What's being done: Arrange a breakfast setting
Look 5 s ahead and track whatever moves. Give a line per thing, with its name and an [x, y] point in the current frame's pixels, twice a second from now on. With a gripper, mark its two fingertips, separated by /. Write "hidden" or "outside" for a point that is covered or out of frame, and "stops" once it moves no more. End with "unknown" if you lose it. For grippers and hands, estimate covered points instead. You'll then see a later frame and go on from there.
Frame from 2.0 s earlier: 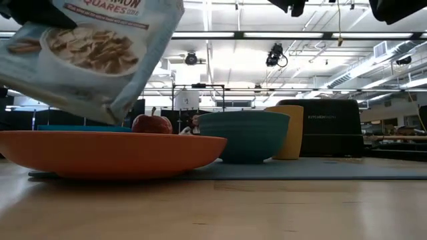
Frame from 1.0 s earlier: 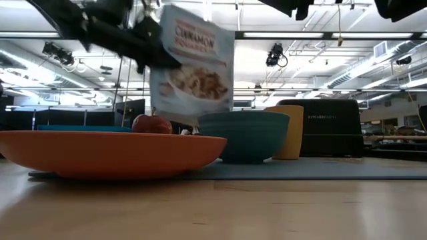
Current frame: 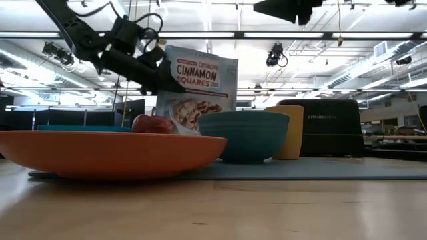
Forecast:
cinnamon squares cereal bag: [196, 99] [196, 99] [196, 100] [193, 100] [190, 102] [187, 104] [185, 107] [177, 107] [169, 107] [154, 114] [139, 123]
robot's left gripper: [178, 92]/[183, 89] [166, 74]/[173, 70] [166, 63]/[172, 58] [168, 60]/[171, 57] [168, 58]/[168, 57] [156, 55]/[157, 55] [158, 66]/[158, 66] [148, 63]/[151, 61] [134, 63]/[144, 60] [118, 65]/[134, 64] [131, 61]/[140, 55]
robot's right gripper: outside/[253, 9] outside/[244, 3] outside/[239, 12] outside/[238, 14] outside/[238, 14] outside/[235, 11] outside/[233, 6] outside/[238, 4] outside outside outside/[234, 1]

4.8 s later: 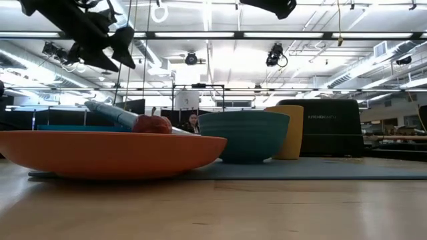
robot's left gripper: [119, 68]/[134, 65] [131, 7]/outside outside outside stops
robot's right gripper: outside/[239, 1] outside outside outside/[158, 4] outside/[156, 9] outside/[158, 5] outside outside outside outside outside

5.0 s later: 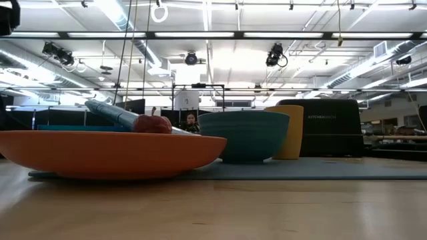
metal spoon: hidden [32, 8] [148, 40] [181, 43] [186, 44] [239, 70] [304, 103] [354, 134] [336, 155] [336, 164] [342, 164]
gray placemat: [228, 167] [228, 167] [228, 167] [228, 167] [228, 167] [228, 167] [228, 167] [229, 167] [232, 167] [235, 167] [238, 167]
orange plate: [109, 154] [109, 154] [109, 154] [109, 154] [109, 154] [109, 154] [109, 154] [111, 154] [117, 154] [124, 154] [129, 155]
robot's left gripper: outside outside [92, 23]/[92, 23] [117, 28]/[118, 27] [119, 30]/[120, 25] outside outside outside stops
robot's right gripper: outside outside [133, 36]/[146, 33] [149, 51]/[154, 49] [151, 49]/[152, 49] [250, 45]/[250, 46] [398, 114]/[400, 115] [322, 153]/[325, 154] [308, 163]/[314, 165] [311, 160]/[318, 162] [316, 153]/[320, 153]

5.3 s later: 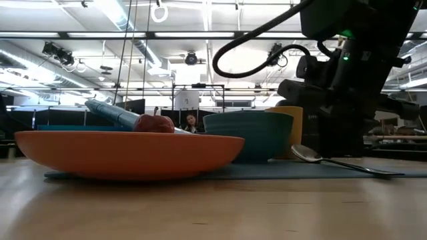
metal spoon: [342, 164] [342, 164] [342, 164] [327, 164] [322, 165] [325, 164] [325, 163] [323, 163] [321, 163] [320, 163] [316, 163]
gray placemat: [238, 167] [238, 167] [238, 167] [220, 167] [217, 167] [218, 167] [219, 167] [216, 167] [213, 167] [213, 167] [209, 166]
orange plate: [129, 155] [129, 155] [129, 155] [95, 153] [87, 153] [95, 154] [105, 154] [98, 153] [91, 153] stops
teal bowl: [248, 136] [248, 136] [248, 136] [238, 136] [235, 136] [237, 136] [237, 136] [235, 136] [234, 136] stops
yellow cup: [284, 132] [284, 132] [284, 132] [283, 132] [283, 132] [282, 132] [278, 132] [278, 132] [279, 132] [278, 132] [274, 132]
robot's left gripper: outside [74, 47]/[69, 38] [78, 65]/[74, 58] [92, 56]/[91, 49] [105, 45]/[104, 37] [116, 44]/[116, 36] [115, 38]/[114, 27] [118, 34]/[118, 23] [126, 30]/[125, 19] [143, 22]/[141, 9] [142, 7]/outside
robot's right gripper: [321, 156]/[325, 157] [340, 140]/[343, 139] [412, 172]/[412, 172] [392, 174]/[392, 174] [361, 154]/[361, 154] [373, 179]/[373, 179] [366, 172]/[366, 172] [369, 170]/[369, 170] [372, 163]/[372, 163] [371, 172]/[371, 172] [331, 118]/[331, 118]

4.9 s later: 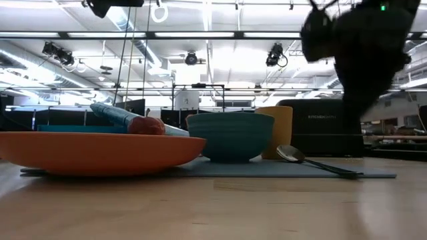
robot's left gripper: [142, 4]/outside [171, 24]/[169, 19] outside outside [119, 39]/[118, 38] [105, 50]/[104, 49] [105, 56]/[104, 55] stops
robot's right gripper: [346, 136]/[346, 136] [303, 63]/[303, 63] [323, 19]/[322, 20] [323, 40]/[322, 41] [330, 38]/[329, 39] [331, 44]/[331, 45] [331, 71]/[331, 72] stops

